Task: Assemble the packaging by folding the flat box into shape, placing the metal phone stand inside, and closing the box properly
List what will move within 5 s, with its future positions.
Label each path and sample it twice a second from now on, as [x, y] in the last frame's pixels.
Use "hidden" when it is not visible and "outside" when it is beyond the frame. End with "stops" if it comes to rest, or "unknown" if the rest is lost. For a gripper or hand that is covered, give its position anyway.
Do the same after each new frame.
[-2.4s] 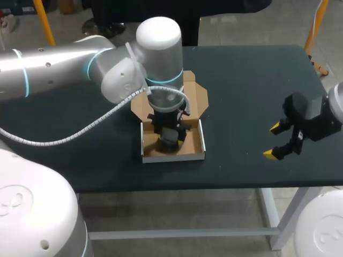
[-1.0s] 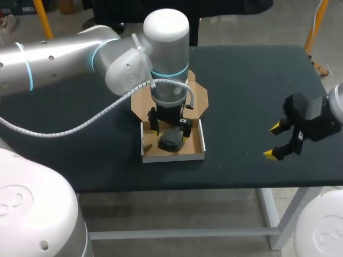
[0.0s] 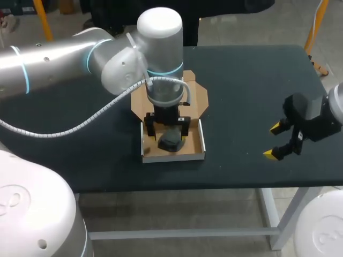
cardboard packaging box: [171, 118] [171, 118] [171, 118] [172, 122] [172, 126] [173, 128] stops
dark metal phone stand: [172, 139] [172, 139] [172, 139] [173, 143] [173, 147] [174, 150] stops
robot's left gripper: [168, 136] [172, 147] [173, 157] [174, 166] [176, 162] [170, 145] [146, 129] [132, 121] [130, 123] [123, 118] [120, 112]
robot's right gripper: [273, 141] [273, 141] [273, 141] [273, 141] [273, 141] [273, 141] [273, 141] [273, 141] [271, 142] [265, 132] [258, 117]

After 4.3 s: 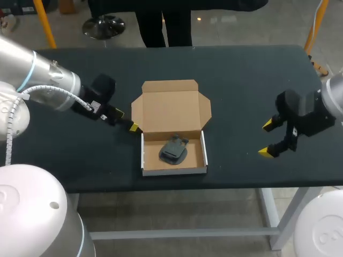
robot's left gripper: [125, 120] [120, 115] [120, 109] [124, 107] [135, 108] [142, 111] [146, 110] stops
robot's right gripper: [266, 138] [262, 121] [252, 111] [246, 106] [243, 100] [242, 99] [241, 99] stops

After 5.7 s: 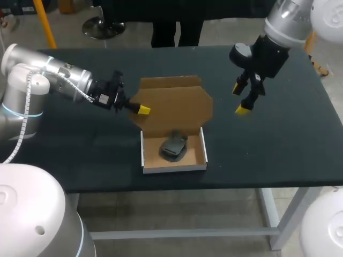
cardboard packaging box: [173, 124] [172, 124] [172, 126] [174, 130] [175, 133] stops
robot's left gripper: [146, 109] [146, 109] [146, 110] [147, 114] [147, 116] stops
robot's right gripper: [239, 100] [238, 98] [236, 97] [232, 93] [227, 90] [223, 88] [212, 78] [192, 71] [178, 77] [173, 84] [170, 90]

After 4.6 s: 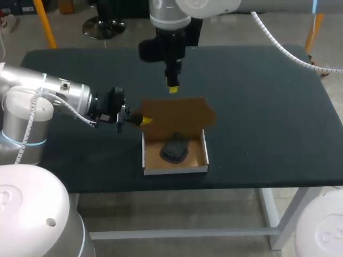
robot's right gripper: [172, 85] [170, 91] [170, 96] [173, 102] [173, 104] [174, 106] [173, 108] [172, 108] [173, 94] [182, 85] [183, 86]

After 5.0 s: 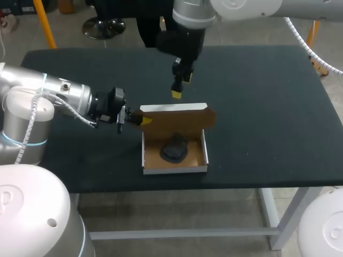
cardboard packaging box: [175, 138] [174, 141] [176, 146] [177, 148] [177, 151] [177, 151] [176, 150] [176, 150] [175, 150] stops
robot's left gripper: [147, 118] [147, 121] [148, 127] [149, 128] [148, 135] [149, 136] [149, 136] [149, 137] [149, 139] stops
robot's right gripper: [183, 86] [193, 89] [196, 95] [197, 97] [210, 107] [214, 114] [214, 122] [214, 134] [212, 136] [207, 138] [209, 142]

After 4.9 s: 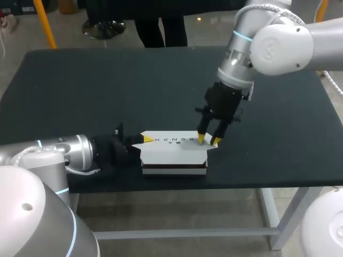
robot's left gripper: [148, 141] [147, 143] [143, 143] [129, 147] [114, 136] [115, 134] [130, 117] [133, 113] [133, 110] [142, 118] [139, 120]
robot's right gripper: [209, 141] [208, 144] [209, 146] [209, 145] [209, 146] [208, 147] [210, 147] stops

